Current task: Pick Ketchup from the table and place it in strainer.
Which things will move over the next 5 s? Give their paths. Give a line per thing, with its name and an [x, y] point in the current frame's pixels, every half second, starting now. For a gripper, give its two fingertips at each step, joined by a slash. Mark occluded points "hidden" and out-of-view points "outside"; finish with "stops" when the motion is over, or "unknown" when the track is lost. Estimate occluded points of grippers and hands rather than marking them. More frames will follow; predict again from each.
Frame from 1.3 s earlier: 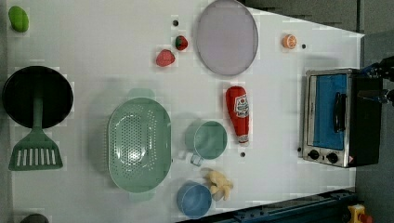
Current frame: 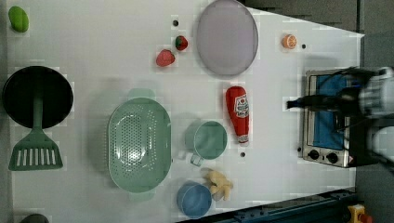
red ketchup bottle: [238, 113] [238, 113] [238, 113] [238, 113] [249, 111] [261, 108] [262, 104] [223, 119] [163, 140] [148, 141] [141, 141]
black robot gripper: [287, 105]/[302, 103] [259, 116]/[275, 116] [244, 117]/[262, 116] [229, 118]/[249, 116] [238, 116]/[257, 115] [249, 114]/[269, 113] [247, 111]/[269, 113] [205, 126]/[230, 128] [147, 146]/[172, 145] [141, 138]/[166, 138] [166, 118]/[193, 123]

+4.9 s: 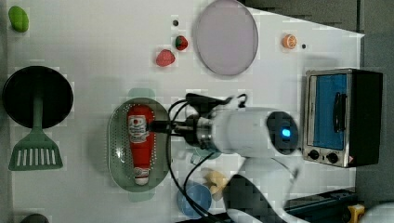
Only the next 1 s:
black robot gripper: [148, 126]/[173, 128] [225, 93]/[255, 107] [334, 75]/[353, 110]

